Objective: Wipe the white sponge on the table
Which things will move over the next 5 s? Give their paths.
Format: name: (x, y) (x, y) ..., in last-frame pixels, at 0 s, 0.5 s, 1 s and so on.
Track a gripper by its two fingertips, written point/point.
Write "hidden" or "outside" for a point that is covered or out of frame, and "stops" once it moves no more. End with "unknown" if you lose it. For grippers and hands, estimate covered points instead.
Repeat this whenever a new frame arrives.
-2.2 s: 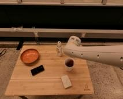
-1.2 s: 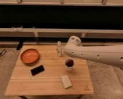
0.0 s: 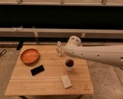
white sponge: (66, 82) (66, 82) (66, 82) (66, 82) (66, 82) (66, 82) (66, 82) (66, 81) (67, 81) (63, 80) (56, 78)
robot's right gripper: (75, 59)/(63, 52) (75, 59)/(63, 52) (75, 65)/(61, 60) (72, 75)/(58, 73) (72, 78)/(58, 78) (71, 79)/(58, 80) (71, 78)/(58, 79) (68, 77)/(61, 78) (65, 77)/(64, 77) (60, 76)/(59, 76) (54, 74)/(53, 74)

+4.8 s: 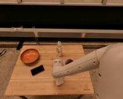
white sponge: (59, 79) (53, 76) (48, 78) (50, 80) (54, 81) (58, 76) (55, 73) (49, 76) (48, 80) (52, 79) (56, 75)
robot's right gripper: (57, 75)/(56, 75) (51, 73)/(50, 73) (46, 74)/(45, 75) (46, 78)/(45, 79) (52, 77)/(51, 77) (57, 72)/(56, 72) (55, 69)/(54, 69) (47, 72)/(46, 72) (44, 77)/(43, 77) (54, 76)/(53, 77) (60, 72)/(59, 72)

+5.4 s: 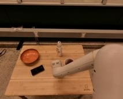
white sponge: (58, 72) (52, 71) (49, 74) (51, 79) (53, 80) (55, 77) (57, 74) (55, 72) stops
robot's right gripper: (59, 68)/(58, 68) (52, 67)/(51, 67) (48, 69)/(47, 70) (46, 77)/(45, 77) (51, 78)/(50, 78) (56, 74)/(55, 74) (60, 69)/(54, 69) (60, 69)/(48, 68) (58, 70)/(45, 69) (58, 68)/(45, 67) (59, 67)/(46, 67)

